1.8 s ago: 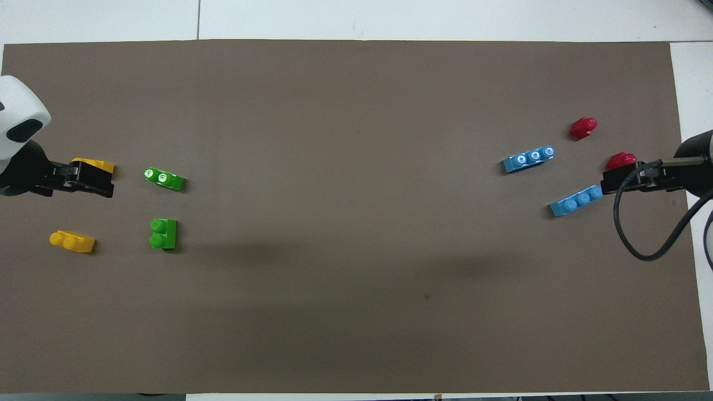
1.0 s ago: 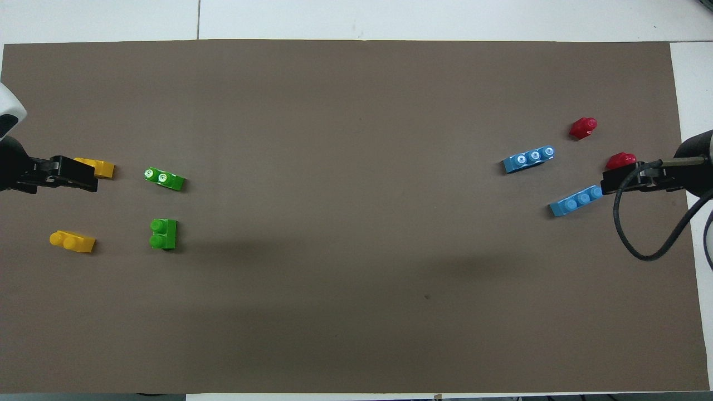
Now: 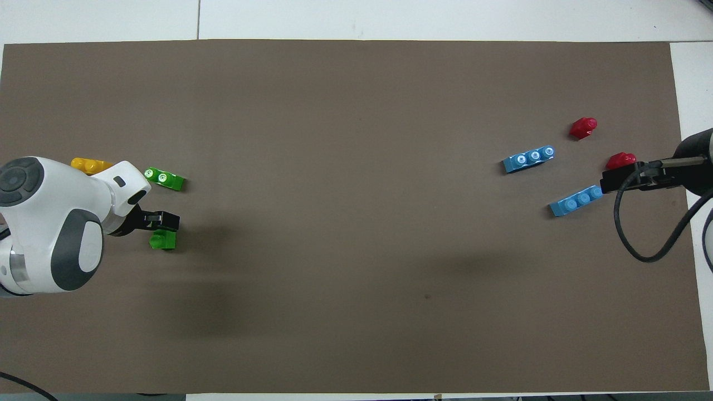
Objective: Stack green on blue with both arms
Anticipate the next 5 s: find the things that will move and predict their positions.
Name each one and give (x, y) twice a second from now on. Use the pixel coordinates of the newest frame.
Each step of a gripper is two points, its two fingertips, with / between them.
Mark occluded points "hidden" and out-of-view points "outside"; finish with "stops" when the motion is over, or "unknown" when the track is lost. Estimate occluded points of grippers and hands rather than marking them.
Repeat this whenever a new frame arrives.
green two-stud brick: (164, 234) (164, 234) (164, 234) (160, 227) (151, 211) (163, 202) (202, 199) (239, 198) (250, 197) (256, 190) (251, 186)
long blue brick: (528, 159) (528, 159) (528, 159) (528, 159) (528, 159) (528, 159) (528, 159) (528, 159) (525, 156) (499, 148) (423, 159)
robot's left gripper: (172, 226)/(132, 226) (176, 235)/(142, 235) (171, 236)/(157, 239) (167, 221)/(154, 231) (155, 198)/(144, 212) (172, 194)/(166, 211) (207, 187)/(205, 205) (247, 190)/(247, 208) (252, 188)/(253, 206) (253, 181)/(254, 199) (250, 179)/(252, 197)
robot's right gripper: (666, 181)/(606, 185) (652, 146)/(605, 135) (582, 146)/(561, 105) (559, 160)/(542, 121) (561, 163)/(548, 124) (554, 166)/(544, 128) (549, 169)/(539, 132) (542, 160)/(538, 144) (543, 157)/(538, 144) (506, 149)/(503, 135) (432, 167)/(428, 152)

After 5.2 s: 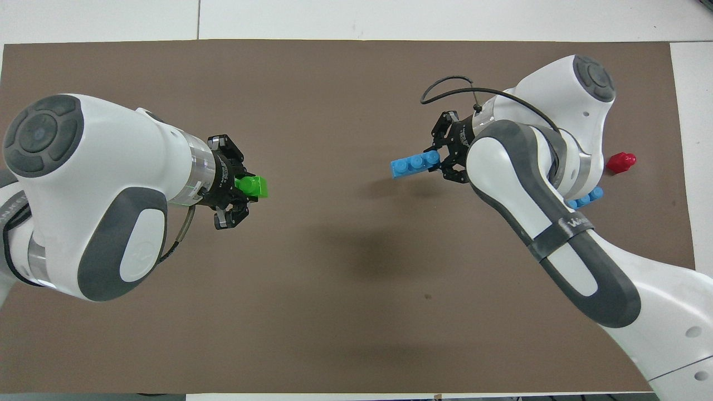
green two-stud brick: (251, 186) (265, 176) (318, 179) (330, 175) hidden hidden hidden hidden hidden hidden (364, 192)
long blue brick: (416, 164) (375, 182) (365, 188) (368, 188) (370, 191) stops
robot's left gripper: (250, 177)/(252, 196) (263, 169)/(267, 187) (316, 173)/(321, 189) (341, 173)/(346, 189) (362, 174)/(365, 189) (362, 174)/(364, 189) (368, 185)/(369, 200) (368, 186)/(368, 201) (368, 186)/(369, 201) (355, 178)/(356, 204) (334, 157)/(338, 199)
robot's right gripper: (416, 175)/(412, 160) (390, 187)/(388, 172) (382, 194)/(381, 179) (386, 195)/(386, 181) (385, 196)/(385, 182) (386, 198)/(386, 184) (387, 199)/(386, 185) (387, 200)/(386, 186) (388, 200)/(387, 184) (395, 206)/(394, 167) (445, 187)/(441, 146)

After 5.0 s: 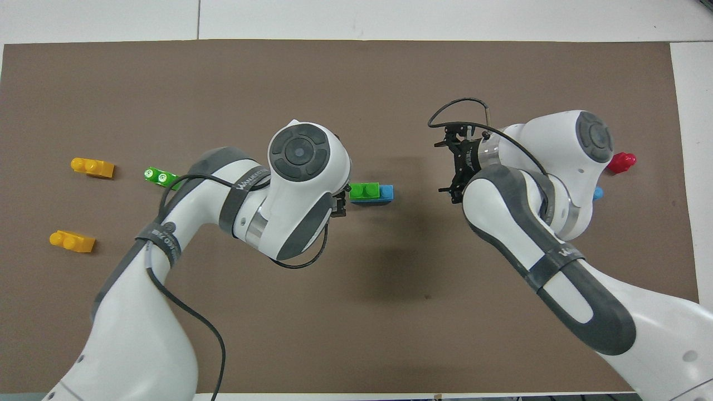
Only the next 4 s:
robot's left gripper: (336, 158)/(341, 200) (267, 165)/(260, 214) (146, 175)/(115, 222) (127, 181)/(85, 218) (130, 186)/(76, 203) (133, 182)/(79, 194) (131, 185)/(76, 196) (127, 183)/(71, 195) (120, 178)/(62, 186)
robot's right gripper: (442, 187)/(438, 146) (539, 172)/(514, 138) (649, 150)/(603, 134) (688, 184)/(629, 180) (693, 189)/(632, 186) (700, 182)/(637, 180) (701, 177)/(639, 175) stops

